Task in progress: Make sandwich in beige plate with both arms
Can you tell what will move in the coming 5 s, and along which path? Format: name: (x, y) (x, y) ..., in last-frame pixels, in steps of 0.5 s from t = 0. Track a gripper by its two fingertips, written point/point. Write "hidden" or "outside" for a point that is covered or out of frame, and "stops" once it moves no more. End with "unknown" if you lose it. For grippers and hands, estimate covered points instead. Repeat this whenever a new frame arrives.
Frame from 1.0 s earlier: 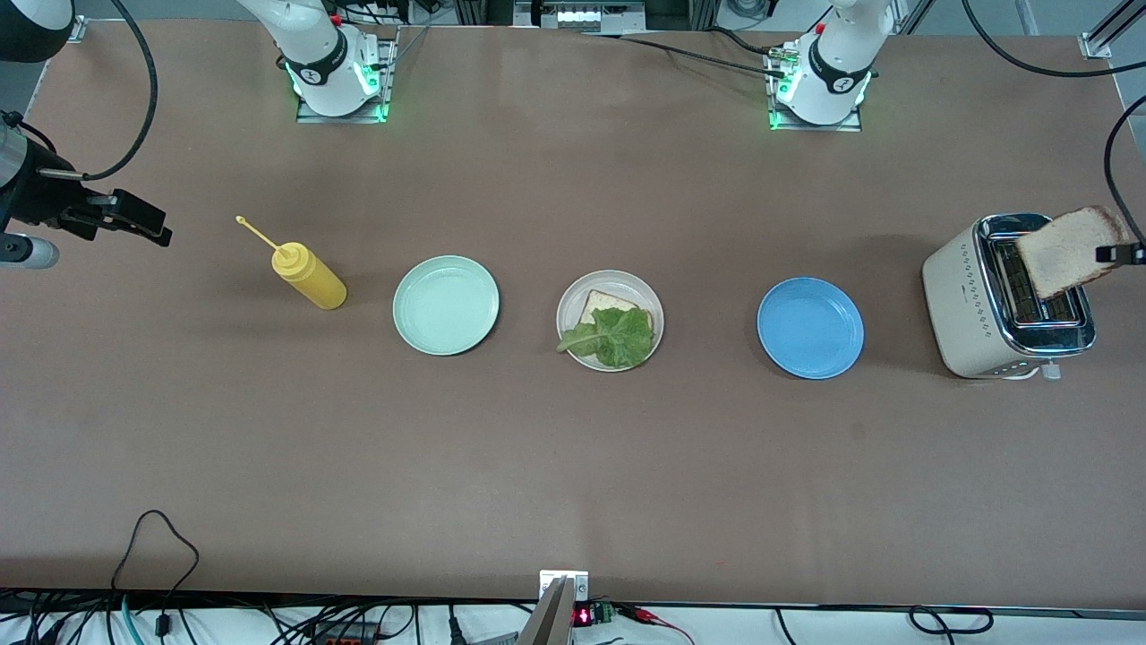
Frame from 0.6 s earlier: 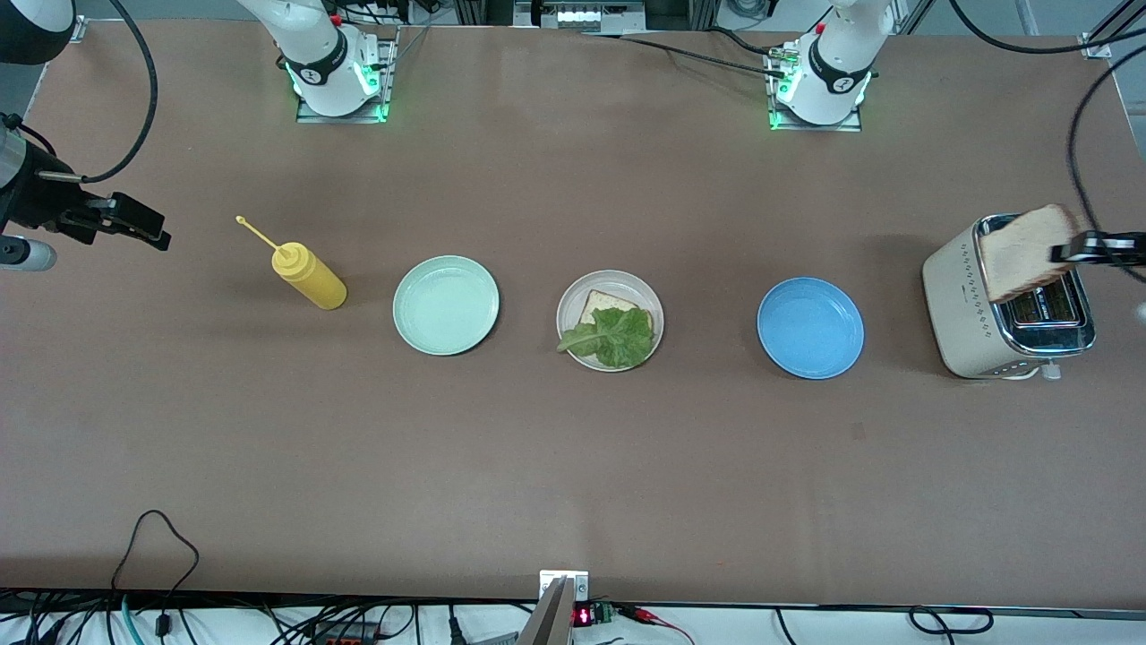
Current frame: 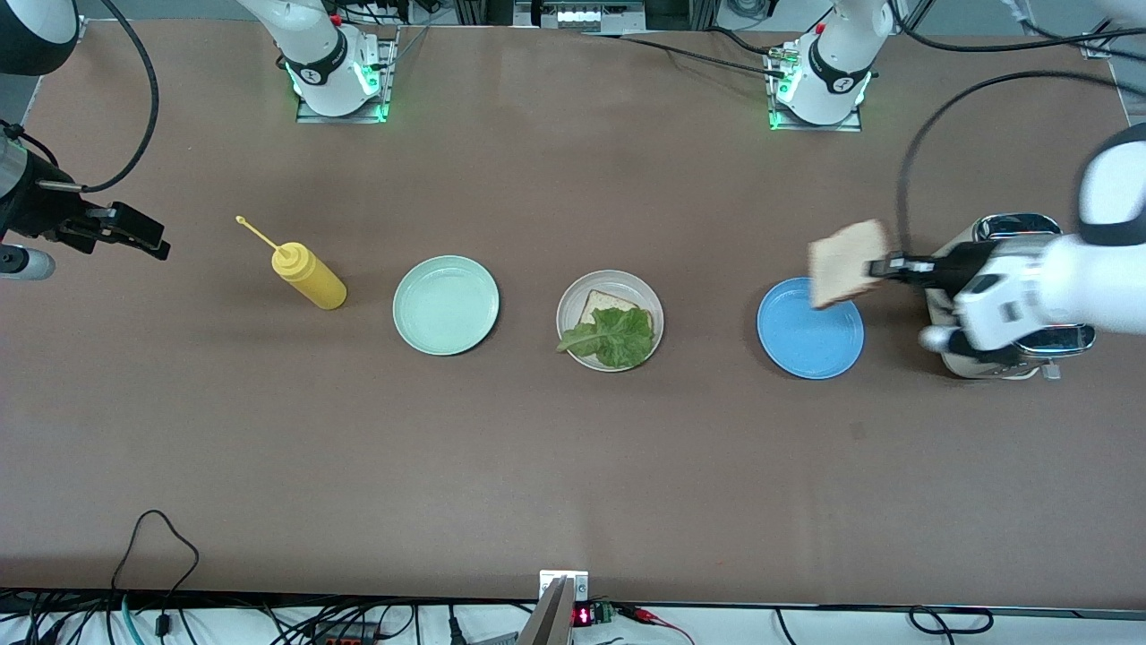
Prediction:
slice of bread: (847, 263) (706, 287) (633, 304) (617, 322) (599, 307) (601, 306) (606, 309) stops
robot's left gripper: (871, 268)/(877, 269) (724, 291)/(729, 292) (641, 310)/(646, 310) (636, 327)/(640, 326) (610, 311)/(614, 311) (612, 310)/(615, 311) (626, 319)/(630, 320) (626, 322)/(645, 328) (643, 335)/(673, 346) (752, 333)/(791, 351) (898, 336)/(957, 355)
robot's right gripper: (95, 247)/(163, 253) (90, 254)/(159, 260) (90, 254)/(159, 260) (90, 255)/(159, 260) (90, 255)/(158, 261) (88, 259)/(157, 265) (92, 273)/(159, 279) (96, 276)/(164, 282) (120, 283)/(187, 286) (126, 283)/(193, 286) (131, 283)/(199, 285)

